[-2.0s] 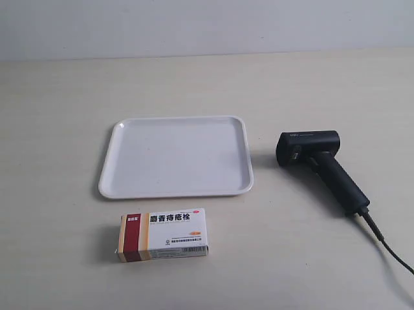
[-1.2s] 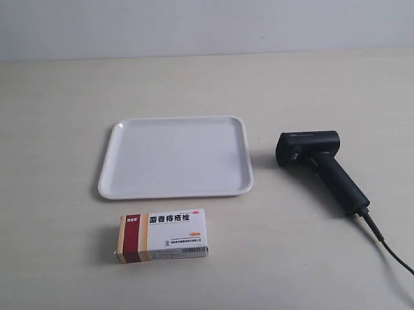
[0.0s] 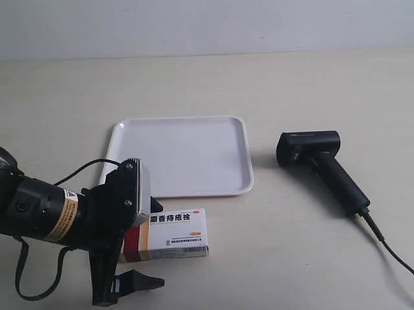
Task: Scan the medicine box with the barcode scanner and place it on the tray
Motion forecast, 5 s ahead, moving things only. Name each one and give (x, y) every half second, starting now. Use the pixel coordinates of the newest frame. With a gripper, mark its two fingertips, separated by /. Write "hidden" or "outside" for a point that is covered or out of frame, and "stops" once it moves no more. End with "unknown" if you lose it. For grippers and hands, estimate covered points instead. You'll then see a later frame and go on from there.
white and red medicine box: (163, 235) (169, 212) (168, 162) (171, 157) (168, 155) (159, 149) (158, 149) (160, 152) (160, 145) (160, 149) (160, 149)
black barcode scanner: (322, 168) (322, 168) (322, 168) (321, 167) (321, 157) (333, 125) (334, 108) (325, 126) (305, 151) stops
robot's left gripper: (161, 212)/(162, 284) (168, 206)/(169, 245) (163, 138)/(166, 170) (170, 144)/(172, 174) (168, 144)/(170, 173) (157, 137)/(160, 166) (157, 137)/(160, 166) (159, 140)/(162, 168) (153, 138)/(164, 158) (150, 139)/(170, 177) (145, 81)/(166, 116)
robot's right gripper: outside outside (350, 144)/(373, 142) (295, 159)/(343, 147) (296, 160)/(330, 144) (310, 126)/(345, 100) (310, 110)/(344, 81) (307, 128)/(333, 101) (289, 146)/(320, 134) (283, 150)/(322, 138) (310, 77)/(359, 65)

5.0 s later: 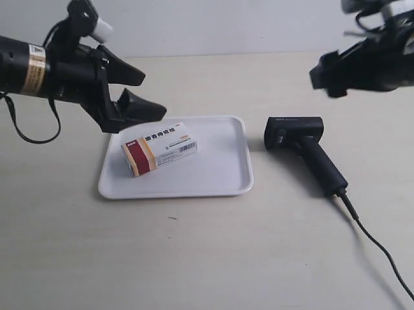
robot's left gripper: (145, 81)/(166, 116) (110, 114)/(111, 115) (5, 153)/(5, 154) outside outside outside stops
robot's right gripper: (310, 77)/(359, 65) outside outside outside outside outside outside outside outside outside outside

